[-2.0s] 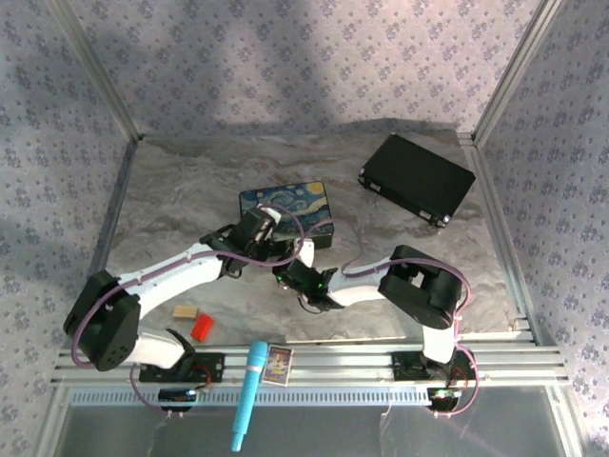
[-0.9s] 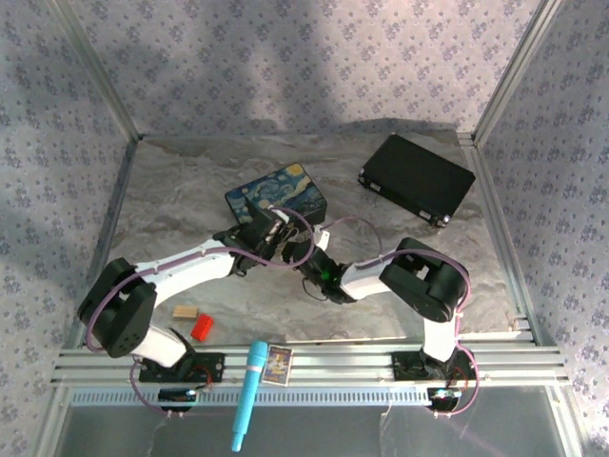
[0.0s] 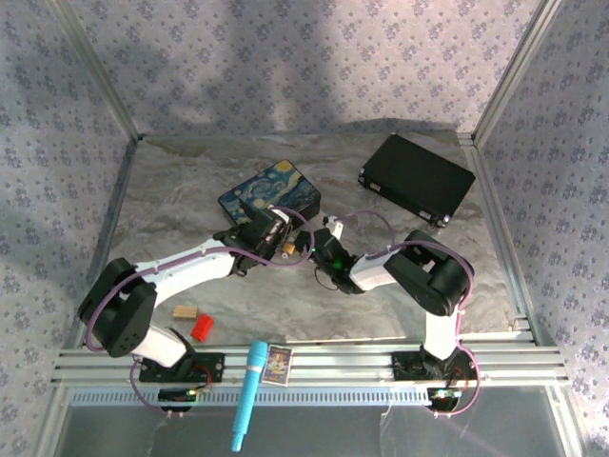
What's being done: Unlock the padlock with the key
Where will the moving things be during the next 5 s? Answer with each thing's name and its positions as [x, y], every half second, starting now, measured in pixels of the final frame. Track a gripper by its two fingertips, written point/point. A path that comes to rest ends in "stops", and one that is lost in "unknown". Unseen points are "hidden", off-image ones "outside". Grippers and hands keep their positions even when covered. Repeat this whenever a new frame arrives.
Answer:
left gripper: [242, 204]/[285, 231] [237, 205]/[282, 230] [234, 206]/[278, 229] [231, 207]/[276, 230] [235, 206]/[280, 230] [244, 204]/[290, 227] [245, 205]/[293, 224] stops
right gripper: [297, 243]/[304, 233] [290, 249]/[295, 239] [283, 254]/[286, 243] [279, 255]/[283, 245] [286, 253]/[289, 243] [294, 253]/[299, 243] [293, 251]/[298, 243] [291, 250]/[296, 243] [287, 248]/[292, 241] [285, 245]/[291, 238] [288, 241]/[294, 234]

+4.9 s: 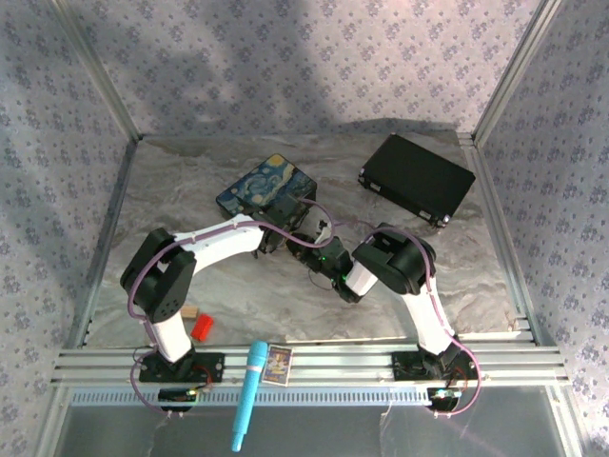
Starry Night painted box: [266, 197] [265, 196] [265, 196] [265, 196] [265, 196] [265, 196] [265, 195] [262, 194] [254, 191] stops
brass padlock with key: [288, 239] [291, 237] [292, 234] [295, 229] [299, 223] [312, 236] [324, 248] stops
left gripper: [241, 204]/[296, 222] [240, 203]/[296, 221] [239, 203]/[296, 221] [239, 202]/[296, 221] [238, 202]/[295, 220] [237, 202]/[293, 219] [236, 203]/[290, 219] [232, 202]/[284, 219] [214, 200]/[261, 216] [196, 195]/[236, 213] [158, 227]/[215, 223]
right gripper: [287, 243]/[294, 235] [290, 238]/[295, 231] [291, 236]/[297, 228] [294, 233]/[301, 226] [300, 229]/[306, 222] [309, 238]/[315, 232] [318, 246]/[324, 241] [323, 250]/[328, 244] [334, 252]/[337, 240] [346, 238]/[356, 225] [416, 238]/[473, 248]

